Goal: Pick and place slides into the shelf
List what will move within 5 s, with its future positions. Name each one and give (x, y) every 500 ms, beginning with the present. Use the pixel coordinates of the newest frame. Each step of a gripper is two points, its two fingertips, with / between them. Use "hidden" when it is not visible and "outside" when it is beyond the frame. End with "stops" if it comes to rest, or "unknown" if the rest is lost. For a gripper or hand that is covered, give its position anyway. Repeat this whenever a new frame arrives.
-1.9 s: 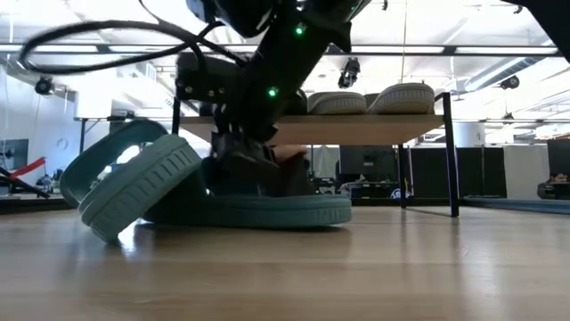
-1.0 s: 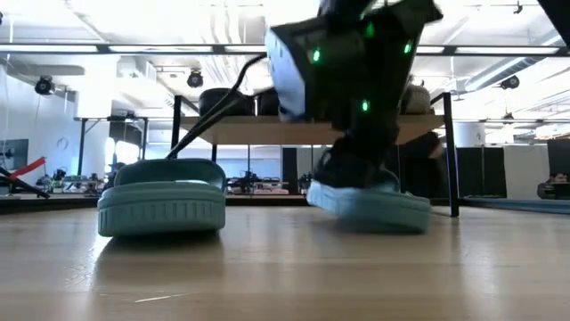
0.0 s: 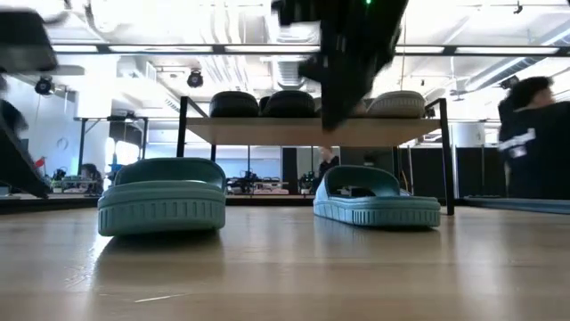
teal slide sandal: (162, 198) (196, 197) (230, 196) (250, 195) (261, 195) (272, 194) (269, 194) (267, 194) (265, 194) (265, 194) (277, 195)
teal slide sandal: (375, 198) (375, 198) (375, 198) (368, 198) (356, 197) (345, 196) (341, 196) stops
robot's left gripper: (38, 184)/(29, 177) (160, 201)/(161, 201) (183, 191)/(183, 189) (148, 136)/(145, 125) (186, 198)/(186, 191) (275, 217)/(278, 214) (225, 172)/(228, 168) (154, 129)/(156, 123) (119, 125)/(120, 117) (110, 119)/(110, 110) (91, 88)/(91, 76)
robot's right gripper: (329, 132)/(338, 118) (340, 18)/(350, 20) (405, 69)/(409, 70) (441, 200)/(441, 200) (382, 207)/(382, 207) (396, 112)/(396, 112) (382, 164)/(382, 164) (352, 211)/(352, 211) (286, 168)/(286, 168) (200, 175)/(200, 175) (220, 204)/(220, 204)

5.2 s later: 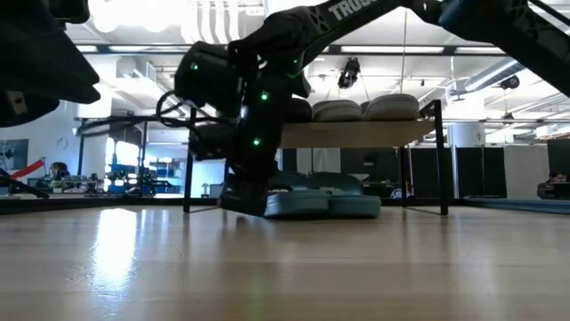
robot's left gripper: (95, 89)/(94, 77) (110, 81)/(110, 70) (132, 67)/(136, 61) (162, 114)/(167, 108) (192, 149)/(192, 149) (189, 164)/(189, 164) (159, 120)/(159, 120) (158, 109)/(158, 109) (158, 119)/(158, 119) stops
robot's right gripper: (240, 206)/(240, 206) (226, 153)/(226, 153) (246, 39)/(246, 39) (309, 8)/(309, 8) (319, 21)/(319, 21) (370, 58)/(370, 58) (329, 175)/(329, 175) (284, 211)/(284, 211) (276, 205)/(276, 205) (342, 221)/(342, 221) (320, 204)/(320, 204)

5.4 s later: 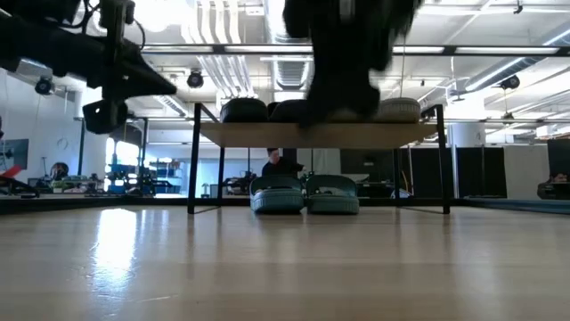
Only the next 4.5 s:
robot's left gripper: (173, 90)/(173, 90) outside outside outside (119, 31)/(119, 31) (102, 17)/(102, 17) (105, 24)/(105, 24) stops
robot's right gripper: (303, 144)/(303, 144) outside (456, 15)/(456, 15) outside (455, 64)/(455, 64) (449, 83)/(449, 83) stops

